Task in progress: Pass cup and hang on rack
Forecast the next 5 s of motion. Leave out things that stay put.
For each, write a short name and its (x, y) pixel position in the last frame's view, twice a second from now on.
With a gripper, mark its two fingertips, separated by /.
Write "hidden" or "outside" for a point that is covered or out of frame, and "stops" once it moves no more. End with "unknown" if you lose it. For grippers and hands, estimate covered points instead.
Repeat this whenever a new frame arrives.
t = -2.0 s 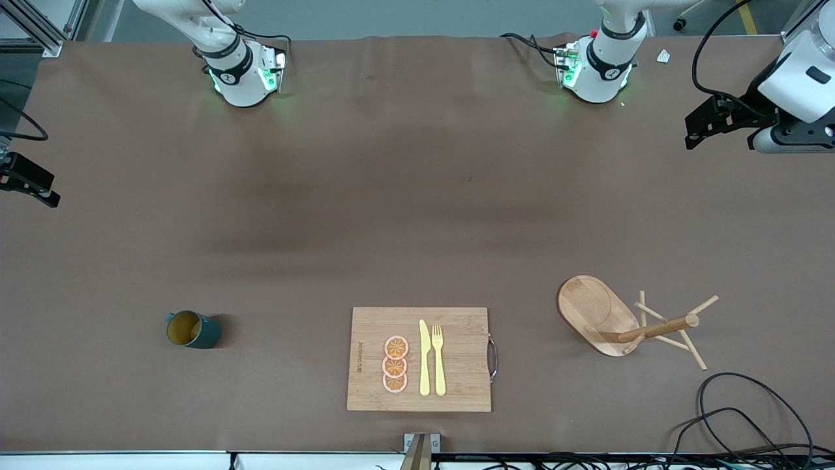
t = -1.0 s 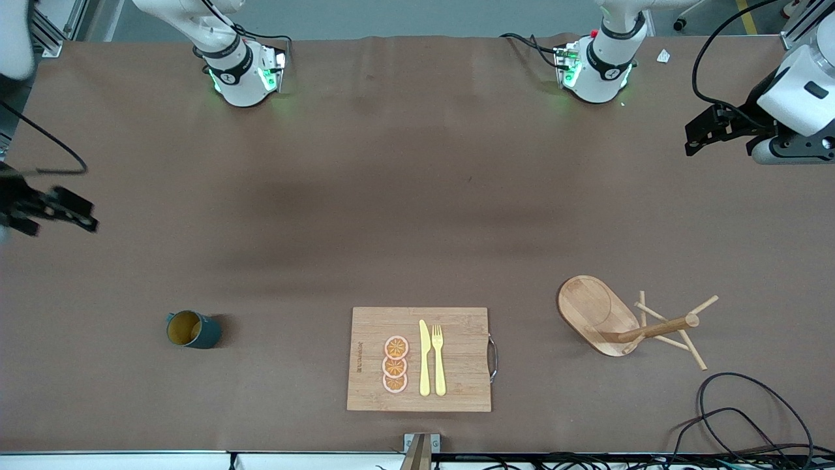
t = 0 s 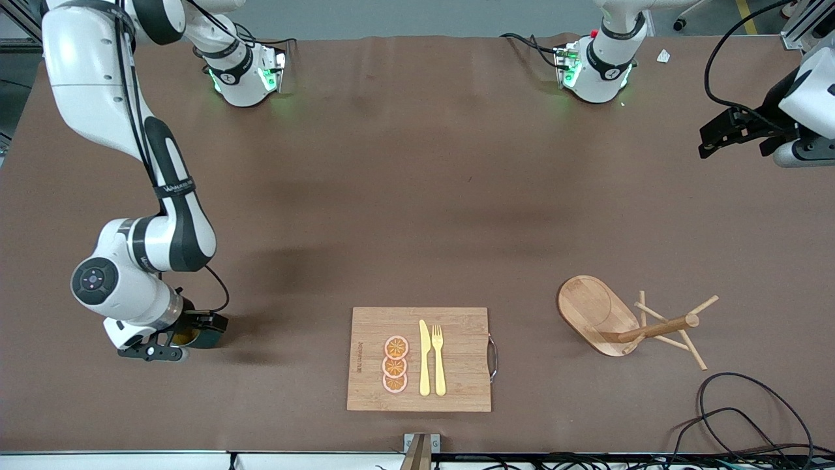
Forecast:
dark teal mug: (200, 332) (217, 327) (234, 323) (327, 288) (422, 253) (469, 236) (472, 236) stops
robot's left gripper: (703, 154)/(759, 152) (705, 154)/(761, 152) (709, 154)/(765, 150) (710, 154)/(766, 150) (713, 153)/(771, 150) (709, 158)/(765, 156) (705, 159)/(762, 157) (677, 166)/(732, 167) (592, 184)/(642, 185) (510, 201)/(553, 189) (456, 205)/(488, 181)
robot's right gripper: (182, 325)/(218, 328) (190, 330)/(200, 329) (239, 319)/(241, 319) (352, 273)/(354, 273) (453, 244)/(455, 244) (479, 232)/(483, 232) (450, 233)/(480, 242) (362, 270)/(404, 277) (210, 298)/(255, 306) (107, 275)/(154, 283) (33, 221)/(85, 225)

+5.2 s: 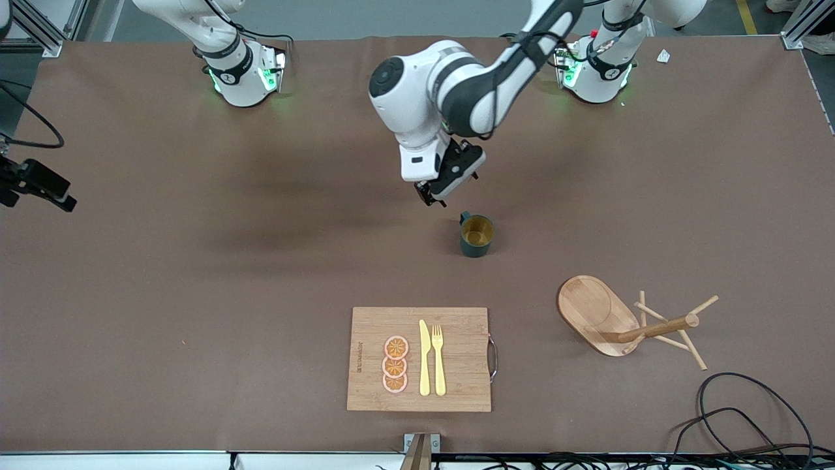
dark teal mug: (476, 235) (476, 235) (476, 235) (476, 235) (476, 235) (475, 236) (475, 236) (474, 237) (469, 241) (471, 251) (495, 263)
robot's left gripper: (445, 204)/(473, 178) (444, 209)/(468, 183) (452, 210)/(476, 188) (449, 216)/(473, 197) (450, 224)/(470, 209) (450, 229)/(466, 217) (452, 229)/(467, 218) (456, 229)/(467, 221) (454, 231)/(460, 227) (444, 244)/(449, 238) (476, 247)/(481, 240)

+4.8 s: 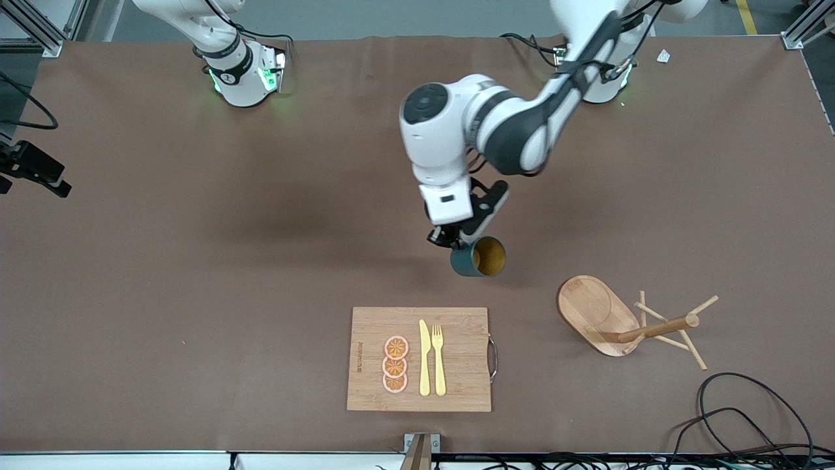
dark teal mug: (478, 256) (513, 270) (548, 284) (587, 290) (606, 295) (627, 299) (643, 302) (643, 302) (643, 302) (637, 308) (637, 309)
robot's left gripper: (455, 246)/(461, 239) (506, 256)/(509, 247) (552, 279)/(552, 269) (596, 283)/(596, 273) (617, 287)/(617, 278) (642, 293)/(641, 284) (657, 293)/(656, 284) (658, 293)/(656, 284) (659, 294)/(657, 283) (669, 306)/(661, 270) (643, 278)/(654, 248)

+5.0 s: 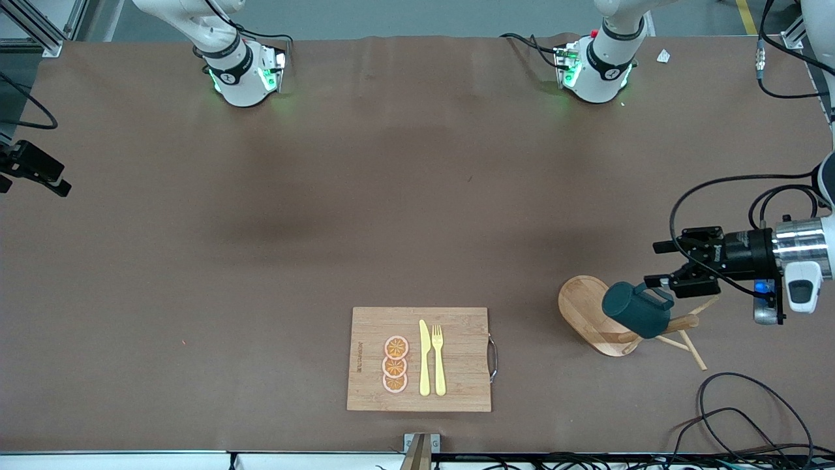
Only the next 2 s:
robot's left gripper: (646, 280)/(654, 249) (630, 254)/(664, 235) (676, 224)/(728, 218) (703, 178)/(766, 177) (690, 150)/(747, 151)

